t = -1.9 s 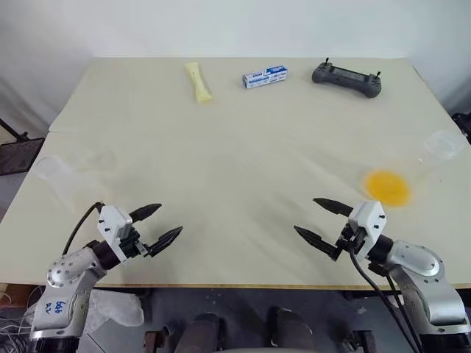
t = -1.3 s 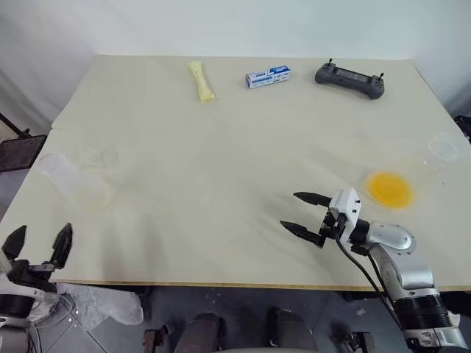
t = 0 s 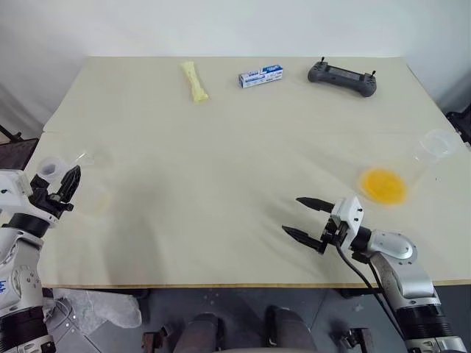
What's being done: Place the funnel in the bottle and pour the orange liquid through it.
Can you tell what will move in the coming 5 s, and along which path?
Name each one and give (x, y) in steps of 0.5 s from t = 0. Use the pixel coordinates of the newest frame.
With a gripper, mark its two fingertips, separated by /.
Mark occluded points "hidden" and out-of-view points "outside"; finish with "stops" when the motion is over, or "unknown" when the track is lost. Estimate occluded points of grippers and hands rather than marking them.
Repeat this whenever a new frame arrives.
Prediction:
frosted plastic conical bottle: (74, 188) (131, 182) (197, 177) (236, 174) (236, 174) (234, 175) (234, 175) (236, 175) stops
left gripper: (49, 168)/(79, 165) (118, 158)/(140, 165) (196, 148)/(210, 166) (243, 142)/(253, 168) (215, 151)/(226, 176) (139, 161)/(159, 182) (80, 174)/(111, 186) (53, 170)/(92, 171) (54, 163)/(93, 161) (66, 156)/(99, 152) (79, 154)/(95, 149)
right gripper: (282, 227)/(296, 199) (287, 224)/(305, 196) (294, 222)/(315, 193) (298, 221)/(321, 192) (299, 217)/(321, 186) (300, 219)/(317, 186) (297, 218)/(312, 185) (293, 217)/(307, 184) stops

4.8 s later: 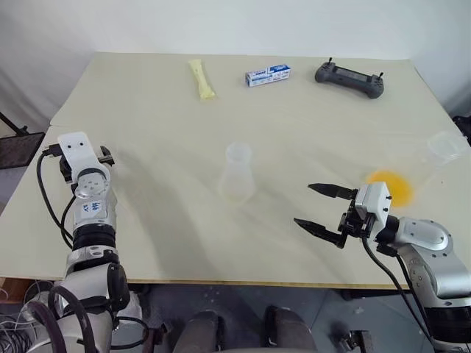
small clear funnel: (97, 154) (96, 153) (96, 149) (158, 123) (204, 125) (215, 140) (223, 143) (232, 147) (237, 153) stops
left gripper: (73, 152)/(102, 146) (82, 153)/(90, 149) (82, 148)/(88, 146) (153, 117)/(159, 119) (204, 120)/(207, 122) (211, 140)/(214, 143) (218, 140)/(221, 143) (226, 144)/(228, 146) (230, 143)/(235, 150) (221, 109)/(229, 123) (196, 113)/(203, 135)
right gripper: (294, 218)/(308, 186) (294, 218)/(308, 186) (295, 217)/(310, 185) (297, 217)/(313, 186) (296, 215)/(314, 183) (294, 216)/(314, 185) (292, 217)/(313, 186) (292, 219)/(313, 188) (293, 218)/(315, 188) (301, 216)/(325, 186) (325, 216)/(355, 194)

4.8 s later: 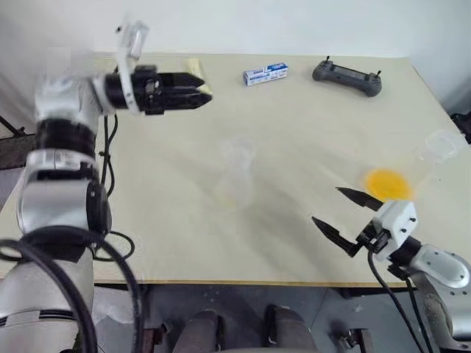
clear plastic carafe: (412, 169) (415, 171) (409, 168) (412, 168) (412, 165) (412, 164) (412, 164) (393, 146) (317, 132) (297, 113) (290, 97)
left gripper: (205, 82)/(213, 98) (182, 160)/(189, 190) (197, 157)/(205, 189) (193, 165)/(203, 197) (190, 166)/(202, 197) (190, 164)/(203, 195) (191, 164)/(204, 195) (193, 164)/(204, 196) (187, 163)/(195, 194) (190, 163)/(195, 196) (194, 163)/(198, 196)
right gripper: (311, 216)/(336, 188) (347, 216)/(384, 203) (397, 207)/(444, 204) (411, 167)/(456, 163) (406, 144)/(456, 142) (408, 140)/(456, 141) (411, 137)/(450, 140) (387, 117)/(425, 118) (294, 120)/(325, 96) (260, 133)/(266, 93) (254, 128)/(253, 94)

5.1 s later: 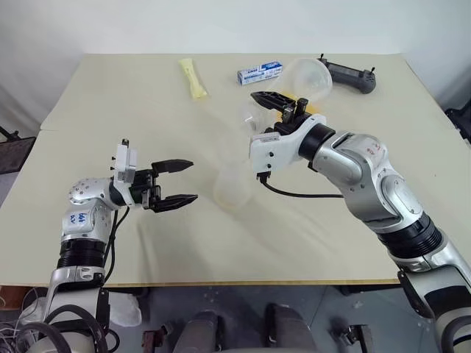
clear plastic carafe: (288, 93) (285, 92) (282, 92) (280, 87) (277, 86) (282, 89) (277, 88) (273, 86) (269, 85) (269, 85) (270, 81)
left gripper: (194, 163)/(199, 196) (196, 160)/(201, 193) (195, 159)/(200, 191) (196, 157)/(201, 190) (196, 157)/(202, 190) (197, 157)/(202, 190) stops
right gripper: (252, 127)/(250, 94) (251, 129)/(244, 102) (249, 132)/(242, 105) (246, 128)/(238, 102) (243, 126)/(237, 99) (247, 124)/(243, 94) (242, 127)/(238, 98) (238, 127)/(232, 101) (235, 128)/(227, 105) (236, 129)/(228, 108) (237, 126)/(229, 106)

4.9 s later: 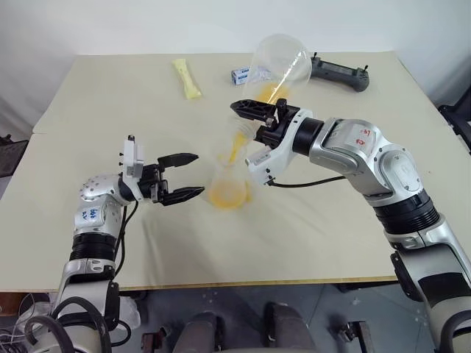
small clear funnel: (228, 154) (228, 154) (228, 154) (228, 154) (228, 154) (228, 154) (230, 154) (228, 154) (230, 154) (230, 154) (238, 154)
clear plastic carafe: (270, 82) (269, 78) (264, 76) (262, 78) (261, 84) (271, 83) (302, 100) (367, 142) (372, 149) (372, 149) (378, 155)
left gripper: (199, 157)/(205, 188) (199, 156)/(205, 188) (200, 154)/(207, 186) (200, 154)/(207, 186) (200, 154)/(207, 186) (200, 154)/(207, 186) (197, 153)/(204, 185) (177, 155)/(186, 184) (169, 155)/(182, 179) (172, 160)/(184, 186) (163, 173)/(171, 201)
right gripper: (238, 126)/(230, 106) (236, 124)/(228, 104) (233, 125)/(225, 106) (232, 127)/(224, 108) (231, 130)/(224, 110) (236, 121)/(232, 92) (272, 95)/(303, 67) (357, 116)/(390, 114) (362, 125)/(409, 121) (382, 90)/(419, 79) (334, 199)/(350, 165)

